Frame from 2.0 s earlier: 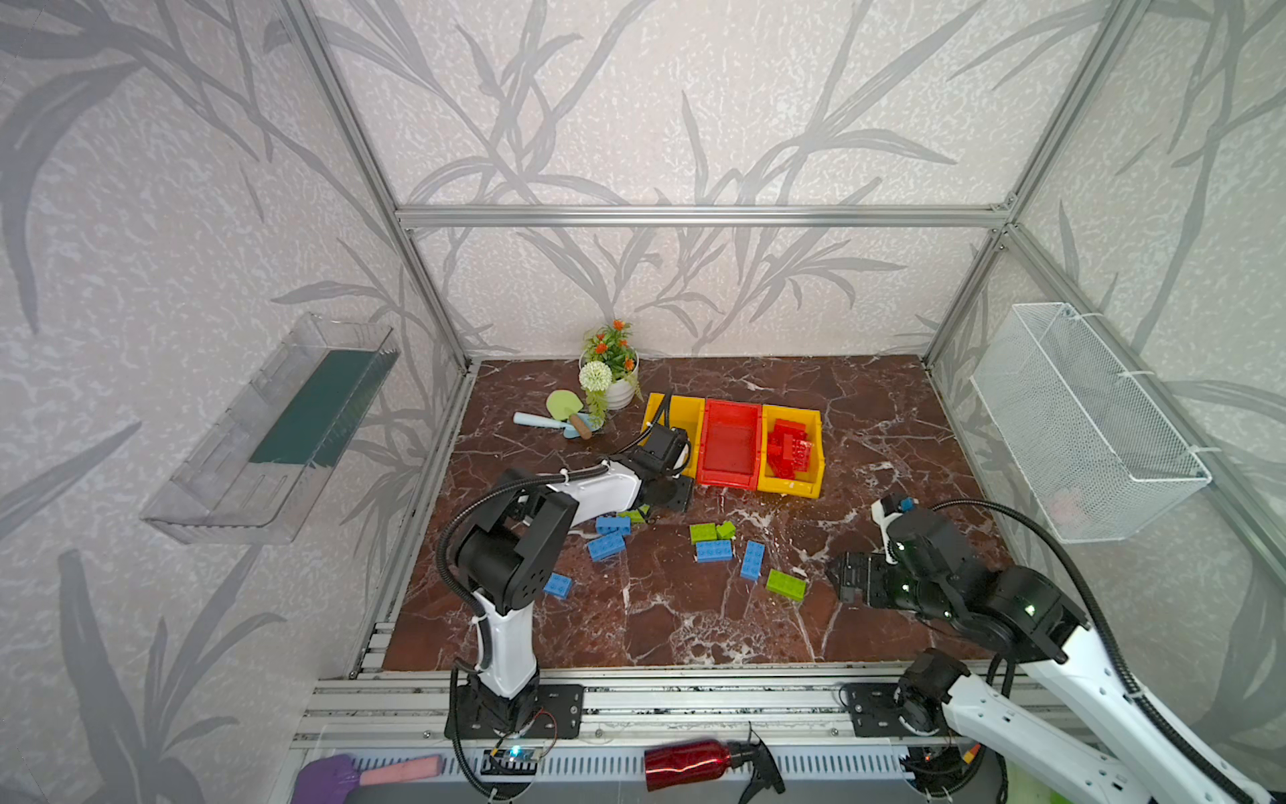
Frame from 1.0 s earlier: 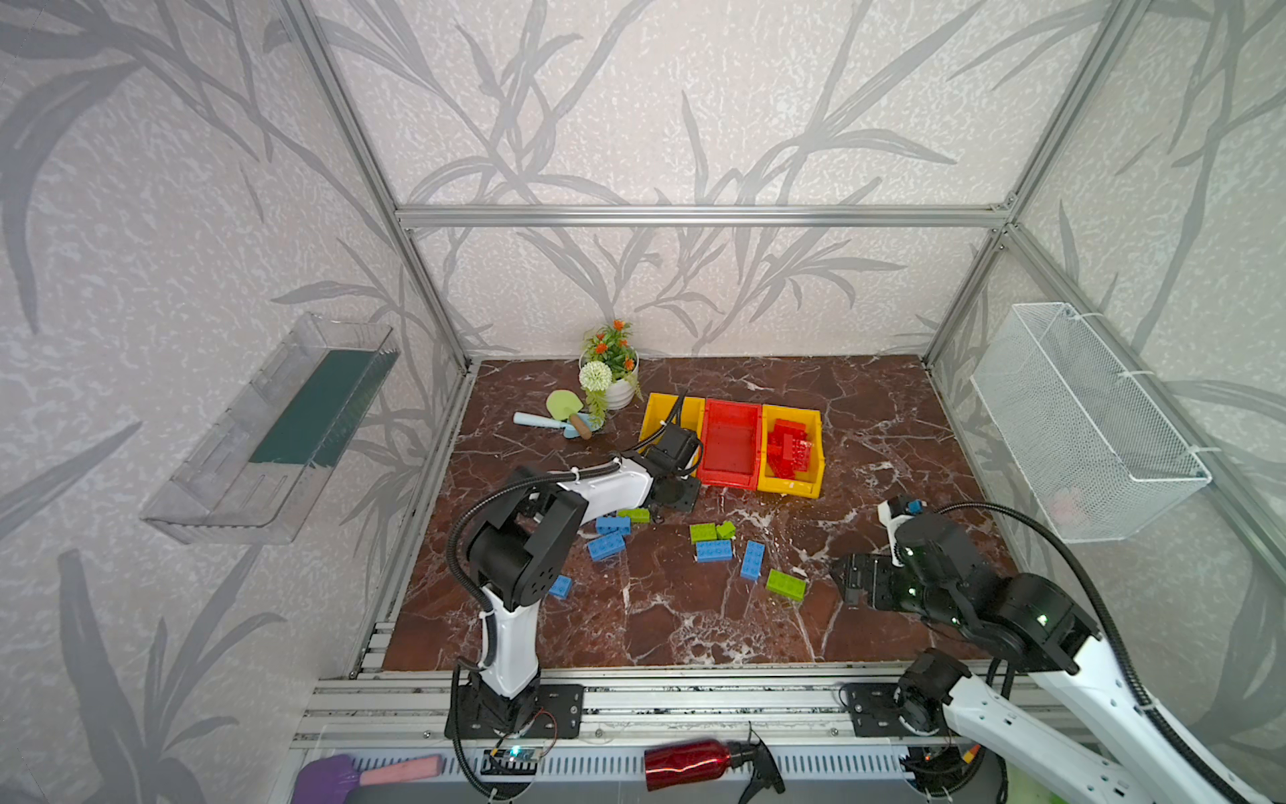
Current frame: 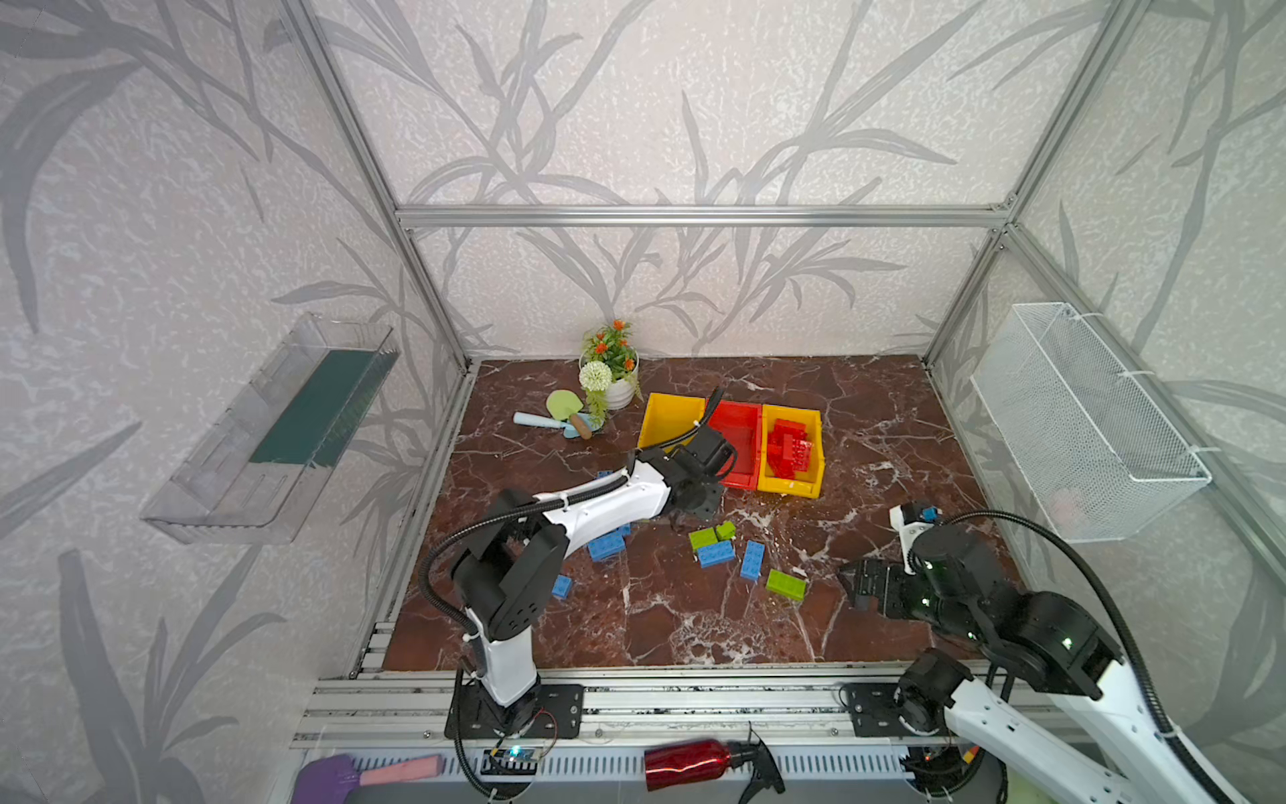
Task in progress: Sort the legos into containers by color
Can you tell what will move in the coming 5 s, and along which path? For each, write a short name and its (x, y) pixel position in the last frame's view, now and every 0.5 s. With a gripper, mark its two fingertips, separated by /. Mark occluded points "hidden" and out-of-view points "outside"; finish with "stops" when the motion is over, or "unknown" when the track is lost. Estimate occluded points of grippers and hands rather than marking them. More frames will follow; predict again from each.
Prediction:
left gripper: (693, 515)/(713, 515) (733, 452)/(753, 454) (727, 440)/(758, 444) (671, 477)/(700, 481) (626, 504)/(654, 507) (621, 503)/(647, 505) (623, 503)/(649, 505) (623, 503)/(644, 505) (621, 498)/(638, 500) (655, 472)/(672, 474) (722, 441)/(738, 443)
right gripper: (840, 571)/(850, 605) (844, 575)/(854, 607) (842, 567)/(852, 601) (834, 566)/(846, 600) (829, 563)/(840, 597) (825, 558)/(835, 592) (820, 555)/(830, 589) (819, 554)/(829, 588) (820, 554)/(830, 588) (826, 558)/(836, 592) (832, 564)/(842, 599)

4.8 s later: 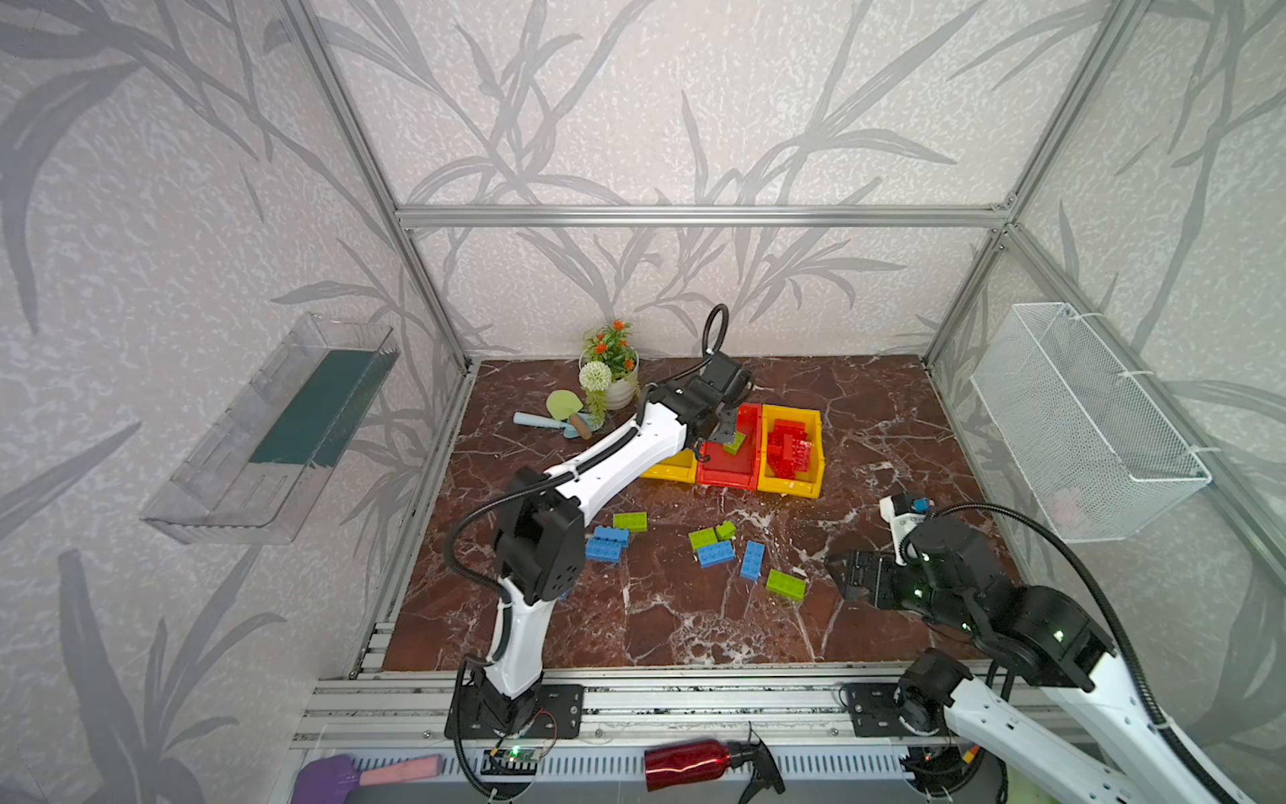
green lego brick: (629, 521) hidden (629, 521) hidden (631, 523) hidden hidden hidden hidden (723, 446) hidden
left gripper: (713, 440)/(729, 442) (735, 442)/(752, 444) (709, 462)/(737, 466) (643, 529)/(671, 533) (628, 521)/(656, 523) (623, 528)/(649, 528) (623, 532)/(645, 532) (679, 463)/(699, 465) (718, 442)/(742, 444) (716, 442)/(746, 445) (679, 485)/(707, 485)
right gripper: (830, 563)/(840, 597) (836, 567)/(846, 601) (828, 567)/(838, 601) (820, 565)/(832, 599) (818, 565)/(830, 599) (808, 561)/(820, 593) (806, 557)/(818, 589) (808, 559)/(820, 591) (813, 561)/(825, 595) (815, 560)/(824, 594) (798, 556)/(807, 590)

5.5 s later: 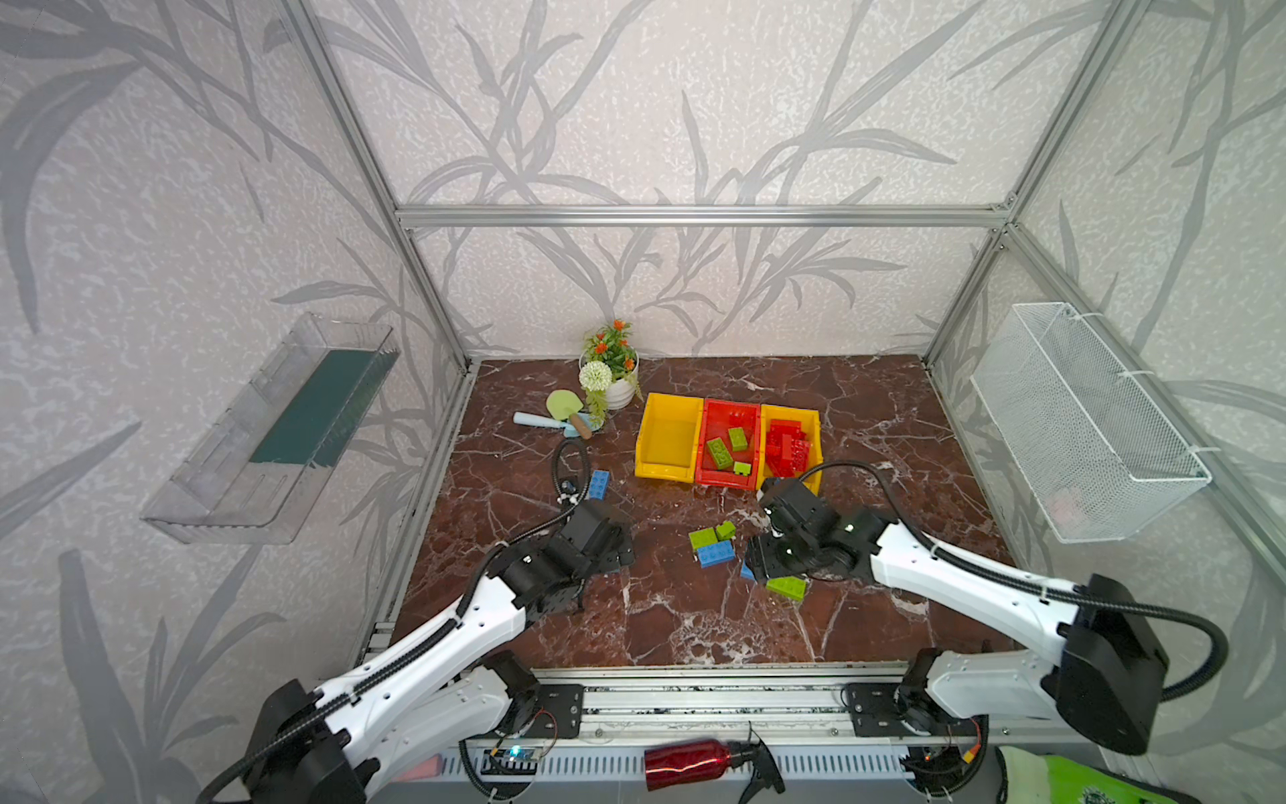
small green lego brick: (725, 531) hidden hidden hidden hidden hidden hidden (719, 428) stops
left gripper: (609, 569)/(629, 557) (597, 583)/(617, 571) (589, 583)/(609, 571) (589, 581)/(609, 569) (594, 583)/(614, 571) (614, 570)/(635, 559) (640, 559)/(664, 549) (684, 557)/(712, 549) (698, 549)/(726, 543) (701, 546)/(723, 540) (714, 512)/(734, 508)
right gripper: (748, 547)/(758, 579) (709, 521)/(717, 547) (713, 519)/(719, 543) (717, 521)/(721, 537) (712, 496)/(716, 512) (711, 446)/(714, 462) (713, 418)/(717, 445) (761, 481)/(768, 512) (788, 518)/(798, 550) (793, 528)/(803, 560) (803, 533)/(813, 566)

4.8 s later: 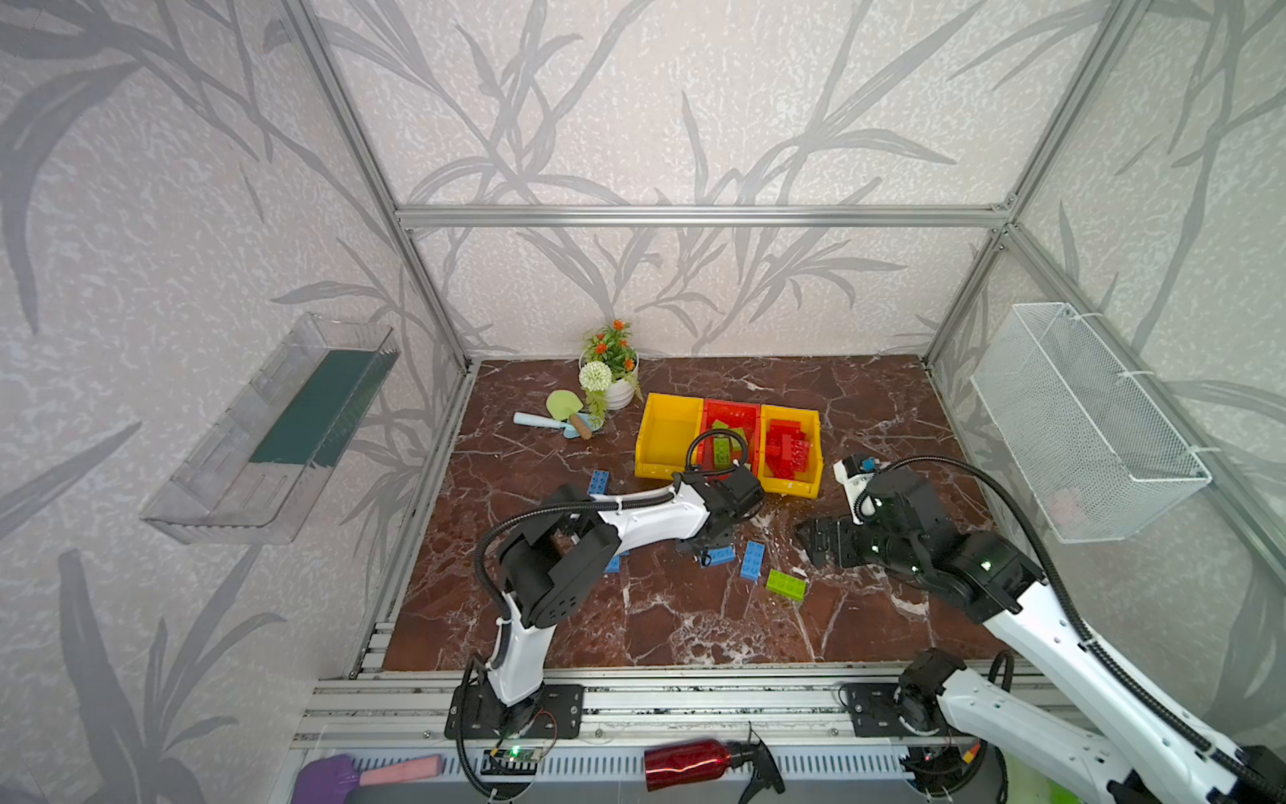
left gripper: (703, 545)/(723, 539) (725, 475)/(746, 474) (731, 465)/(751, 465) (730, 477)/(750, 477) (729, 488)/(749, 488) (730, 477)/(752, 478) (730, 472)/(754, 474) (706, 509)/(735, 507) (655, 558)/(681, 551) (616, 583)/(637, 572) (603, 589)/(623, 577)
right gripper: (796, 529)/(806, 561) (812, 538)/(822, 572) (820, 543)/(830, 577) (825, 546)/(835, 580) (830, 549)/(840, 583) (835, 549)/(844, 583) (839, 549)/(847, 583) (827, 561)/(834, 595) (797, 578)/(803, 612) (765, 573)/(771, 606) (758, 567)/(764, 594)

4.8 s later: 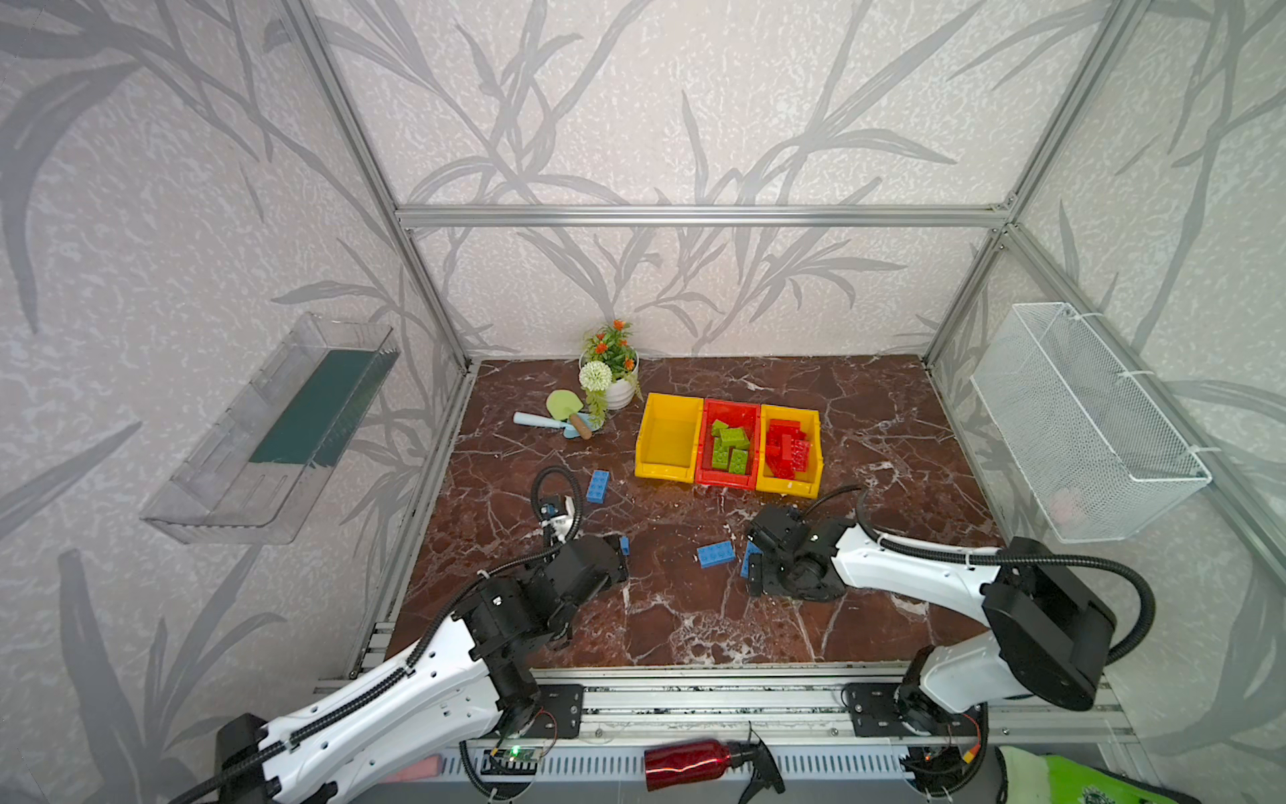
left gripper: (605, 589)/(625, 577) (601, 589)/(621, 577) (603, 585)/(623, 573) (612, 566)/(633, 555) (620, 553)/(643, 543) (633, 550)/(658, 540) (663, 556)/(691, 547) (705, 565)/(735, 558) (713, 565)/(735, 559) (703, 529)/(723, 525) (690, 484)/(710, 483)
right gripper: (756, 565)/(762, 595) (763, 570)/(767, 593) (748, 548)/(752, 569) (712, 473)/(716, 493) (700, 432)/(706, 456) (707, 425)/(713, 453) (744, 462)/(750, 493) (799, 521)/(805, 555) (815, 537)/(821, 572) stops

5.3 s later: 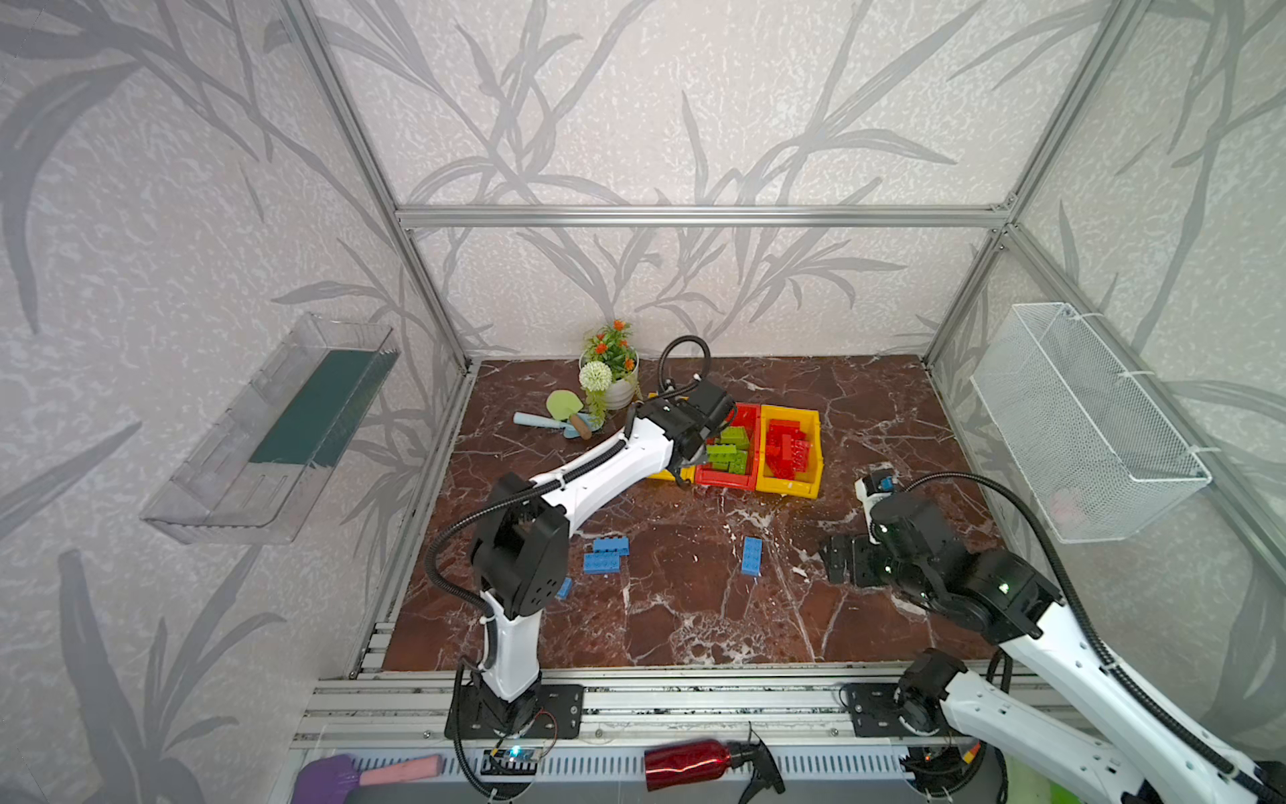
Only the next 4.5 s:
blue lego brick: (752, 557) (752, 557) (752, 557) (752, 557) (752, 557) hidden hidden hidden hidden (683, 438)
left gripper: (683, 460)/(703, 460) (677, 428)/(695, 428) (675, 428)/(703, 426) (705, 494)/(733, 494) (742, 575)/(774, 569) (744, 573)/(769, 569) (743, 563)/(765, 558) (695, 491)/(716, 491) (667, 438)/(687, 438) (675, 432)/(702, 431)
right gripper: (822, 545)/(830, 579) (818, 533)/(824, 567) (820, 531)/(826, 565) (838, 551)/(846, 585) (848, 563)/(856, 597) (849, 564)/(857, 598) (843, 561)/(853, 595) (822, 544)/(831, 578) (805, 527)/(813, 562) (806, 521)/(814, 555)

